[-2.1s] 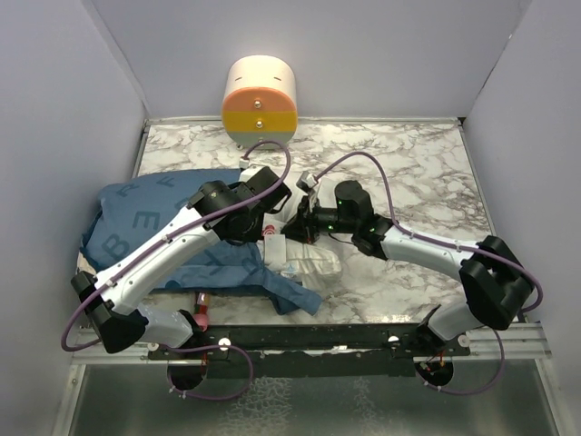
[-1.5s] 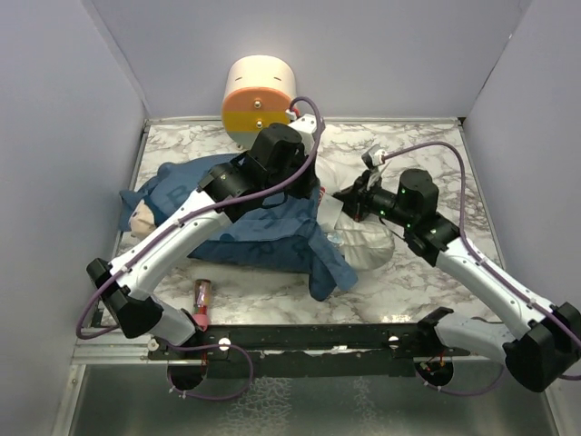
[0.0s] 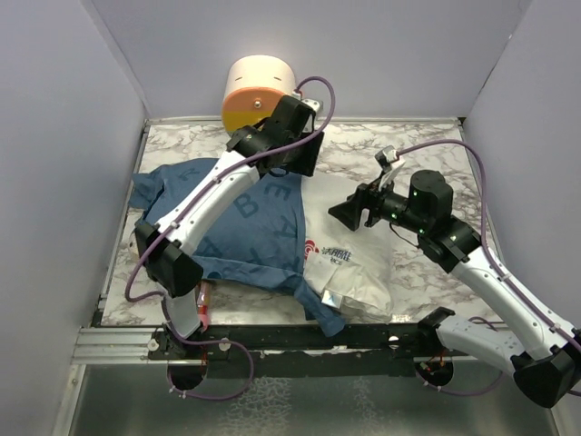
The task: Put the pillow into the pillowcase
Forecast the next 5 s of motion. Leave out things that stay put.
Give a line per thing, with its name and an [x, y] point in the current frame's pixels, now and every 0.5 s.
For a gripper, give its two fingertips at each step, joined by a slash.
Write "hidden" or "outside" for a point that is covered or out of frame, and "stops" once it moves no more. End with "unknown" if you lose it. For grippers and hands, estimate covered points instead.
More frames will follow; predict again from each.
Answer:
white pillow: [292, 239] [293, 239] [292, 236] [302, 199] [301, 201] [300, 203] stops
blue patterned pillowcase: [231, 229] [231, 229] [231, 227] [242, 185] [241, 187] stops
robot's left gripper: [293, 162]/[312, 167] [295, 177]/[300, 178] [315, 158]/[315, 158] [308, 159]/[308, 159] [311, 190]/[311, 190] [306, 193]/[306, 193] [307, 190]/[307, 190] [319, 181]/[319, 181] [326, 189]/[326, 189] [320, 206]/[320, 206] [326, 193]/[326, 193]
robot's right gripper: [330, 209]/[346, 198] [322, 207]/[331, 202] [320, 200]/[321, 200] [323, 185]/[324, 184] [333, 207]/[350, 176] [334, 183]/[358, 159] [333, 183]/[341, 174] [323, 185]/[324, 183] [312, 175]/[313, 174] [328, 174]/[348, 159] [344, 230]/[367, 218]

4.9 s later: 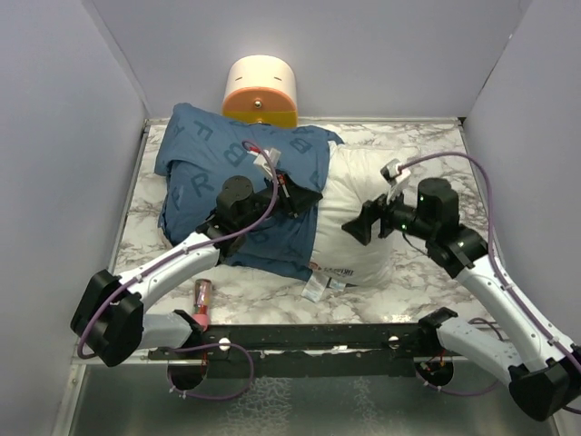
white pillow: [300, 208] [298, 202] [287, 219] [292, 223] [294, 223] [292, 214] [286, 207] [283, 203] stops
blue patterned pillowcase: [240, 192] [241, 186] [242, 193] [242, 191] [242, 191] [231, 185] [225, 179] [222, 176] [222, 177] [222, 178] [222, 173]
robot's left gripper: [322, 195]/[322, 195] [338, 175]/[338, 175] [321, 187]/[321, 187] [312, 210]/[312, 210] [308, 213]/[308, 213] [336, 148]/[336, 148] [319, 203]/[324, 205] [278, 138]/[297, 141] [294, 135]/[318, 153] [299, 138]/[318, 155] [323, 122]/[323, 122]
robot's right gripper: [343, 223]/[364, 208] [329, 198]/[330, 198] [313, 219]/[315, 219] [346, 179]/[371, 163] [356, 199]/[369, 195] [324, 181]/[325, 181] [331, 189]/[332, 189] [328, 197]/[329, 196] [323, 207]/[324, 206] [323, 207]/[324, 206] [324, 202]/[325, 201]

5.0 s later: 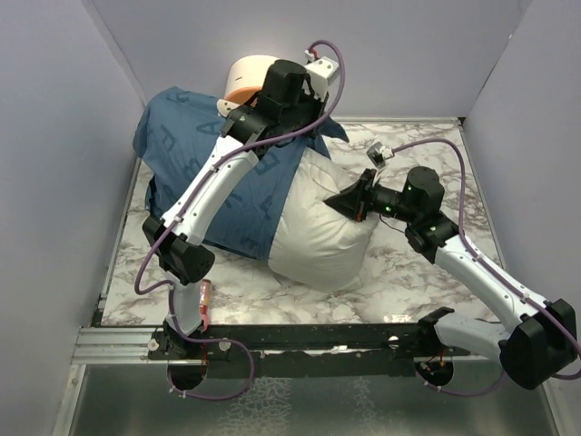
white pillow: [283, 202] [327, 171] [312, 195] [303, 208] [303, 205] [300, 213] [294, 227] [294, 227] [300, 219] [307, 211] [298, 225]
blue patterned pillowcase: [222, 173] [259, 144] [258, 169] [254, 187] [242, 203] [233, 225] [231, 244] [231, 245] [239, 238] [251, 220] [254, 207]
robot's left gripper: [323, 121]/[324, 121] [347, 105]/[347, 105] [325, 198]/[325, 198] [323, 194]/[323, 194] [354, 177]/[354, 177] [310, 244]/[318, 247] [282, 173]/[309, 176] [297, 168]/[326, 176] [330, 164]/[330, 164] [393, 92]/[393, 92] [346, 222]/[346, 222]
robot's right gripper: [324, 201]/[325, 200] [323, 141]/[324, 140] [329, 227]/[335, 218] [357, 203]/[384, 185] [335, 187]/[336, 186] [342, 236]/[343, 235] [357, 220]/[375, 205] [345, 207]/[368, 205] [334, 210]/[336, 210] [342, 132]/[343, 131] [340, 238]/[349, 231]

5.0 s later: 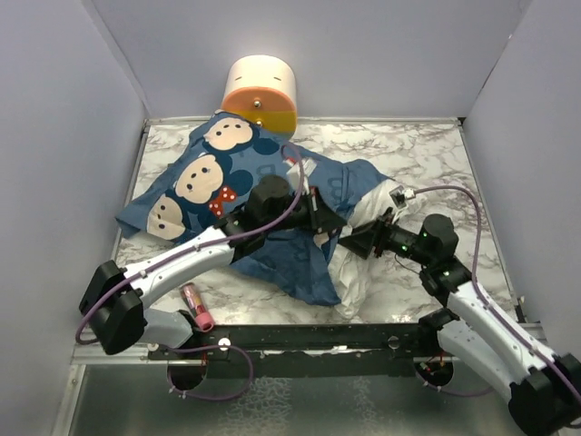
white pillow: [298, 225] [301, 227] [301, 227] [297, 229] [287, 229] [287, 230] [287, 229] [288, 227] [314, 160] [291, 180] [283, 195]
blue patterned pillowcase: [254, 207] [254, 208] [254, 208] [252, 211] [241, 214] [241, 214] [241, 213] [240, 212] [274, 158] [257, 168] [250, 179]
robot's left gripper: [347, 220]/[347, 220] [332, 229]/[332, 229] [332, 229]/[332, 229] [347, 219]/[347, 219] [341, 182]/[361, 191] [340, 149]/[366, 166] [337, 168]/[347, 178] [337, 163]/[337, 164] [382, 74]/[382, 74] [344, 207]/[352, 206] [288, 129]/[313, 134]
robot's right gripper: [340, 237]/[348, 230] [369, 182]/[397, 172] [382, 199]/[410, 205] [356, 221]/[365, 225] [350, 210]/[351, 210] [350, 212]/[351, 212] [349, 215]/[350, 215] [349, 213]/[350, 213] [342, 111]/[343, 110] [335, 225]/[336, 224] [335, 236]/[335, 235]

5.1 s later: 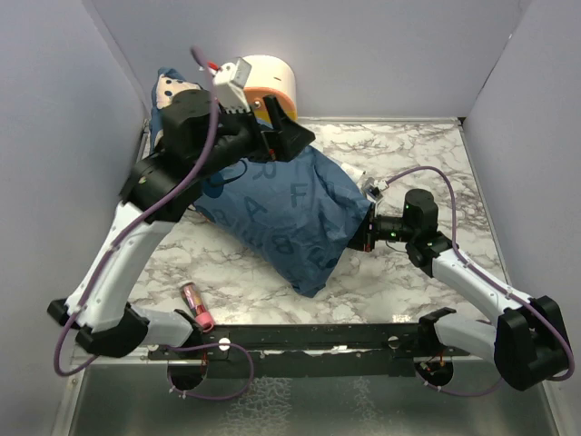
white pillow: [283, 196] [283, 196] [283, 195] [279, 178] [280, 183] [283, 206] [284, 216] [284, 217] [285, 218] [287, 207] [296, 220]
blue patterned pillowcase: [250, 180] [250, 180] [250, 179] [242, 174] [228, 191] [220, 205] [216, 211] [216, 211] [216, 211] [227, 202] [229, 220]
robot's left gripper: [283, 134]/[315, 134] [309, 169]/[346, 163] [324, 155]/[324, 155] [318, 82]/[318, 82] [274, 232]/[285, 233] [270, 183]/[284, 183] [284, 178]/[298, 179] [286, 196]/[300, 198] [291, 198]/[291, 199] [337, 180]/[337, 180] [324, 249]/[324, 249]
robot's right gripper: [332, 241]/[333, 239] [331, 243]/[331, 242] [329, 241]/[329, 239] [316, 141]/[317, 140] [333, 255]/[335, 249] [342, 237]/[352, 215] [329, 218]/[348, 211] [330, 222]/[334, 221] [327, 221]/[330, 220] [314, 198]/[316, 197] [324, 228]/[329, 223]

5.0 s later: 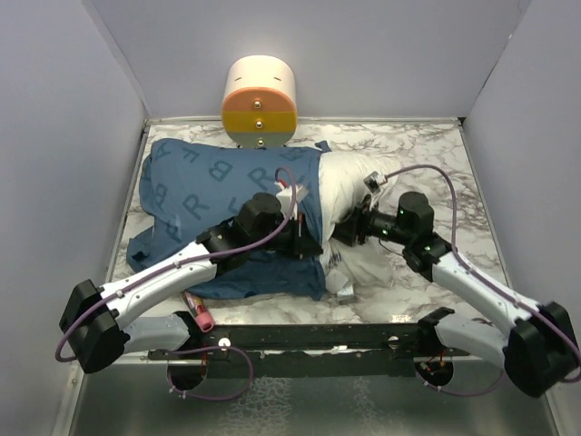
white pillow: [296, 220] [298, 226] [298, 235] [298, 237] [298, 237] [298, 237] [298, 239] [298, 239] [298, 239] [295, 238] [312, 204]
blue patterned pillowcase: [229, 220] [229, 223] [234, 223] [234, 226] [234, 226] [234, 226] [234, 227] [234, 227] [234, 227] [232, 225] [245, 195]
robot's left gripper: [323, 251]/[323, 251] [319, 264]/[319, 264] [308, 249]/[316, 253] [319, 184]/[339, 189] [318, 198]/[320, 199] [323, 189]/[323, 189] [323, 201]/[328, 203] [304, 191]/[333, 201] [314, 200]/[318, 202] [318, 190]/[318, 190] [358, 138]/[358, 138]
robot's right gripper: [324, 229]/[330, 224] [332, 181]/[354, 168] [339, 208]/[341, 207] [333, 212]/[334, 211] [335, 212]/[336, 212] [348, 194]/[366, 185] [345, 223]/[347, 222] [343, 221]/[345, 220] [343, 221]/[345, 221] [336, 217]/[337, 216] [320, 155]/[322, 155]

